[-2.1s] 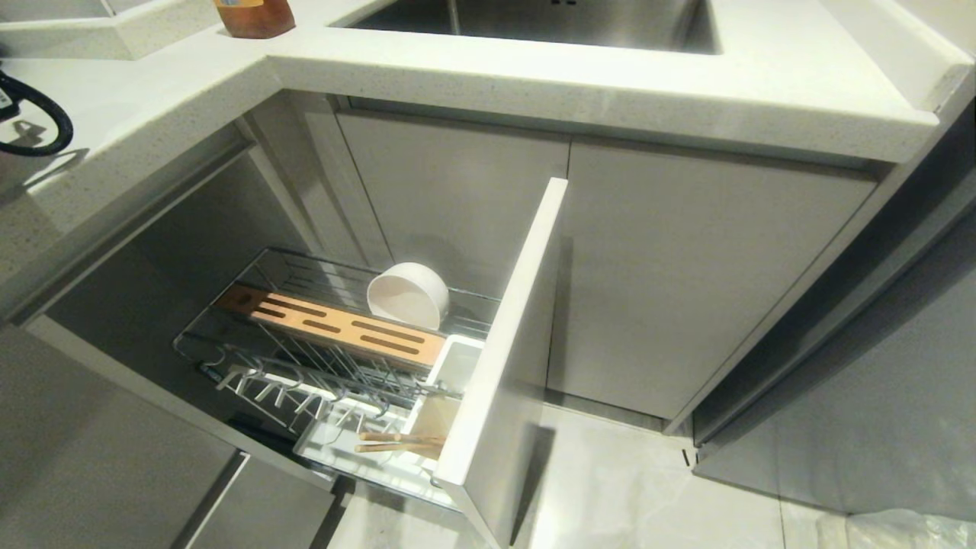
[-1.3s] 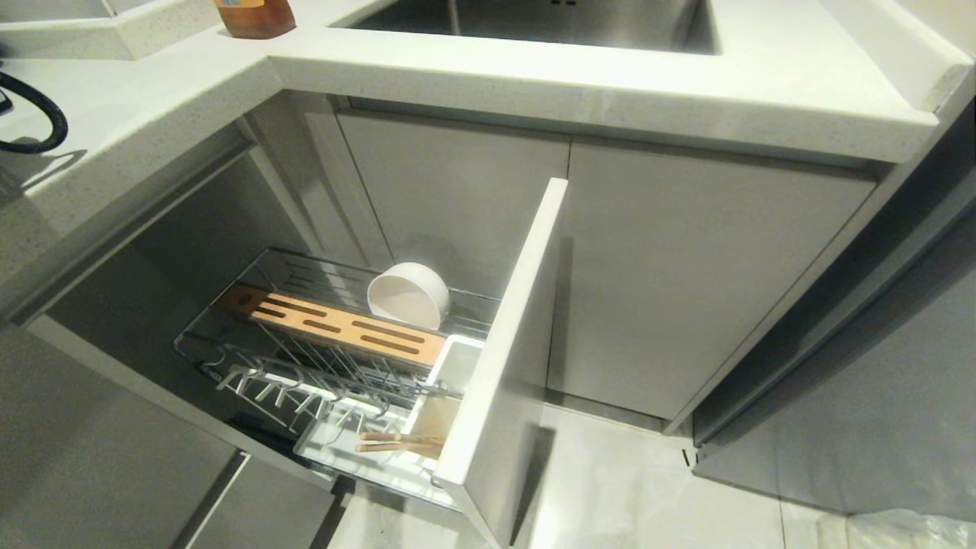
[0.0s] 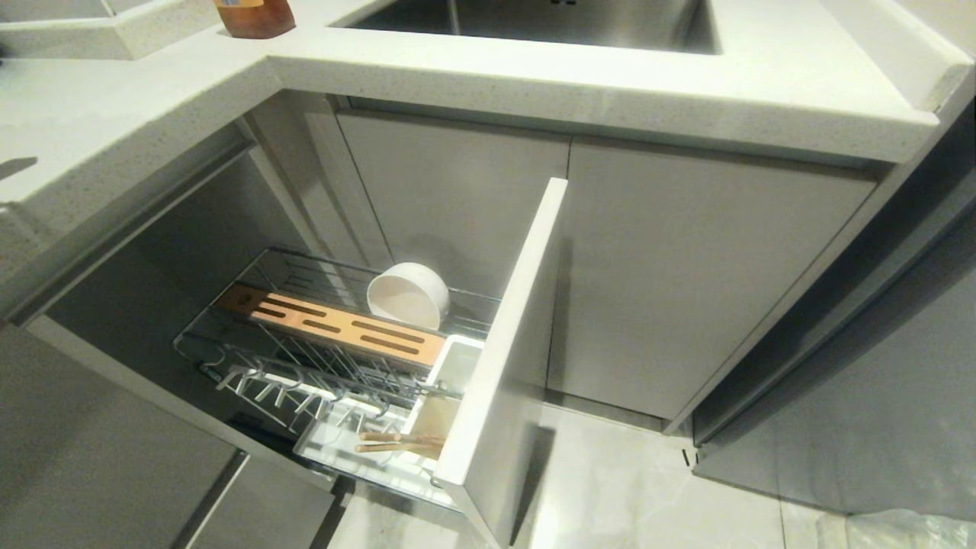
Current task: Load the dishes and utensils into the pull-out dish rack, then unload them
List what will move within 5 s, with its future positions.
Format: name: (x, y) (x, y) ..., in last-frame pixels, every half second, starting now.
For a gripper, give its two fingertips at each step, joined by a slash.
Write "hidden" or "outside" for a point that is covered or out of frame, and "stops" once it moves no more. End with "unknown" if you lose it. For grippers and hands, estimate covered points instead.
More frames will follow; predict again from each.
pink plate: hidden hidden hidden hidden (37, 49) (157, 89) (303, 191) (324, 253) (339, 293) (335, 297) (329, 315)
robot's left gripper: outside outside outside outside outside outside (289, 43)/(290, 38) (305, 137)/(306, 134) (310, 185)/(311, 182) (288, 197)/(289, 195) (275, 220)/(276, 218)

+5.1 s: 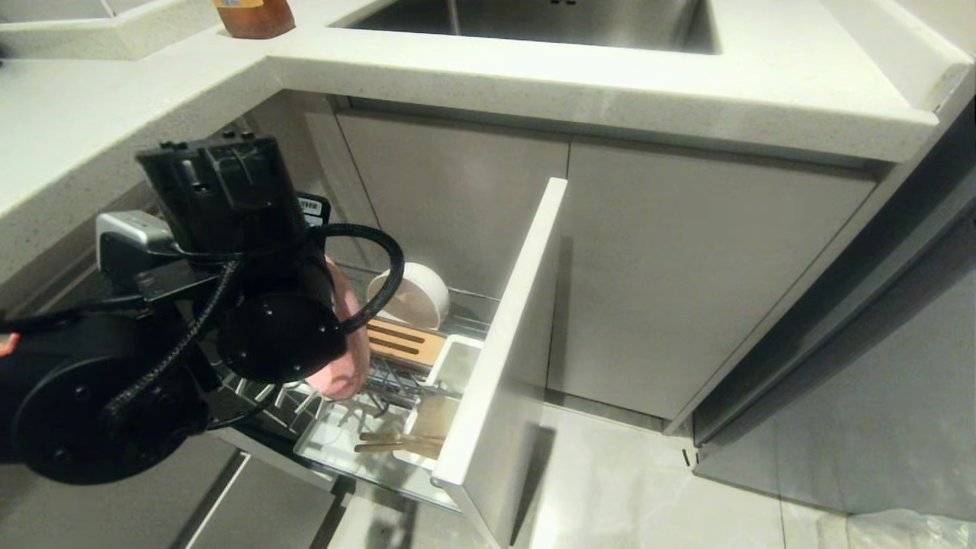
pink plate: (326, 322) (322, 336) (323, 311) (323, 297) (328, 307) (332, 319) (333, 329) (329, 335) (325, 341) (323, 349) (323, 352)
robot's left gripper: (276, 227)/(277, 225) (278, 240)/(278, 238) (270, 223)/(271, 220) (261, 205)/(261, 203) (269, 227)/(270, 225) (277, 242)/(278, 240) (294, 261)/(294, 259) (300, 280)/(300, 278) (301, 284)/(302, 283) (298, 296)/(307, 273) (289, 316)/(315, 255)

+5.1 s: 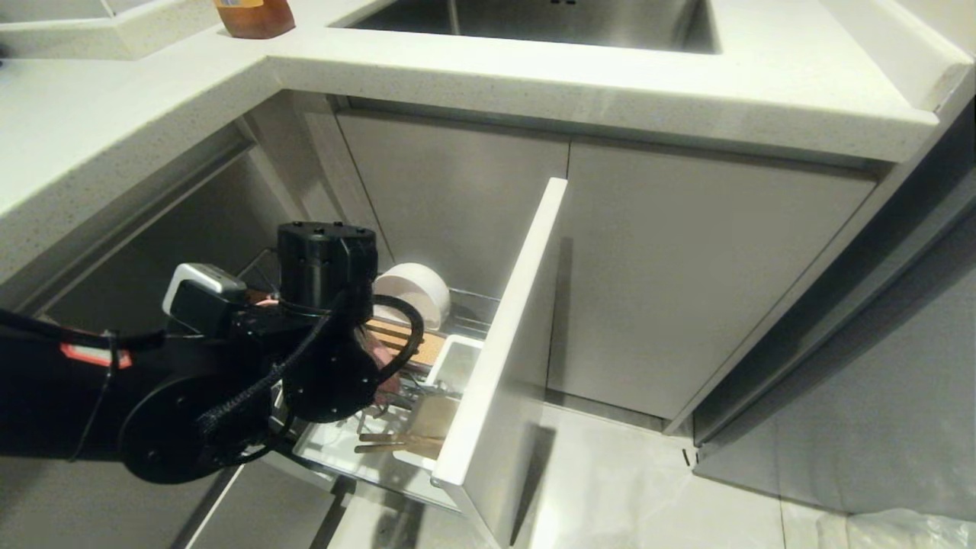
robot's left gripper: (288, 319)/(316, 256) (262, 315)/(302, 238) (219, 253)/(221, 250) outside outside outside outside outside outside outside outside

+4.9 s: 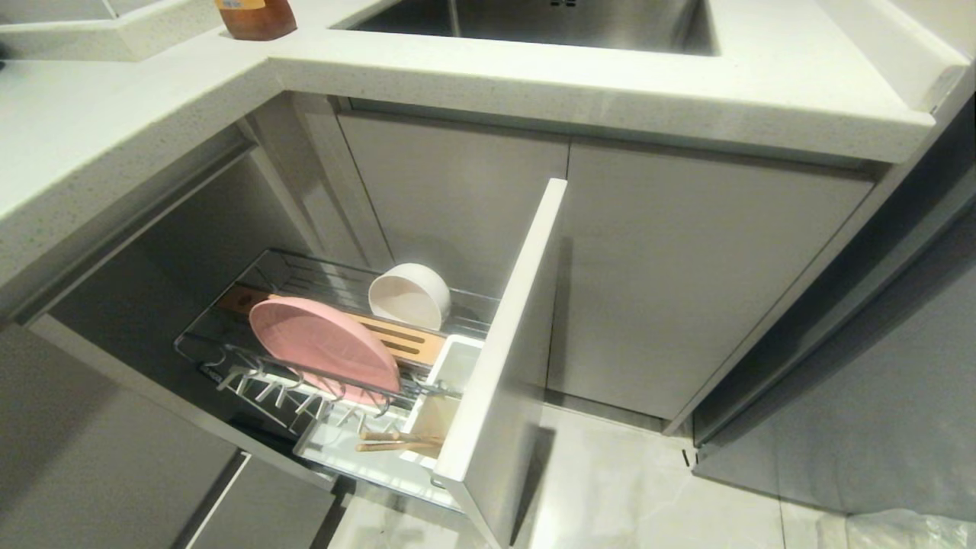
pink plate: (323, 352) (323, 352) (323, 352) (323, 352) (323, 352) (323, 352) (323, 352) (323, 352) (323, 352) (329, 344) (328, 332)
robot's left gripper: outside outside outside (61, 100)/(62, 98) (221, 218)/(222, 216) (288, 299)/(300, 282) (290, 356)/(335, 297) (295, 358)/(347, 288) (315, 346)/(360, 280) (337, 314)/(344, 304) (333, 302)/(338, 293)

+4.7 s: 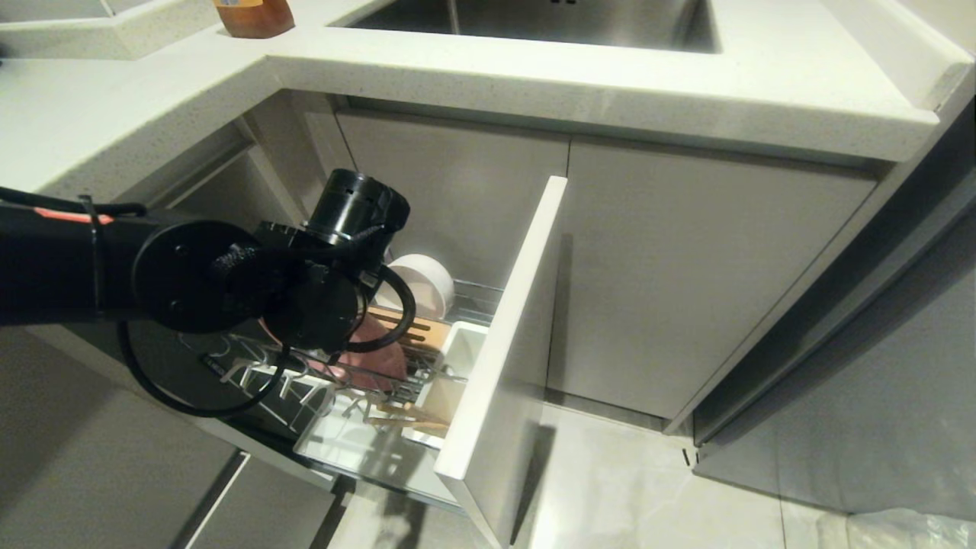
pink plate: (332, 340) (326, 329) (309, 301) (252, 202) hidden hidden hidden hidden hidden hidden hidden
robot's left gripper: (339, 303)/(344, 294) (330, 296)/(336, 287) (298, 269)/(305, 258) (238, 158)/(246, 143) outside outside outside outside outside outside outside

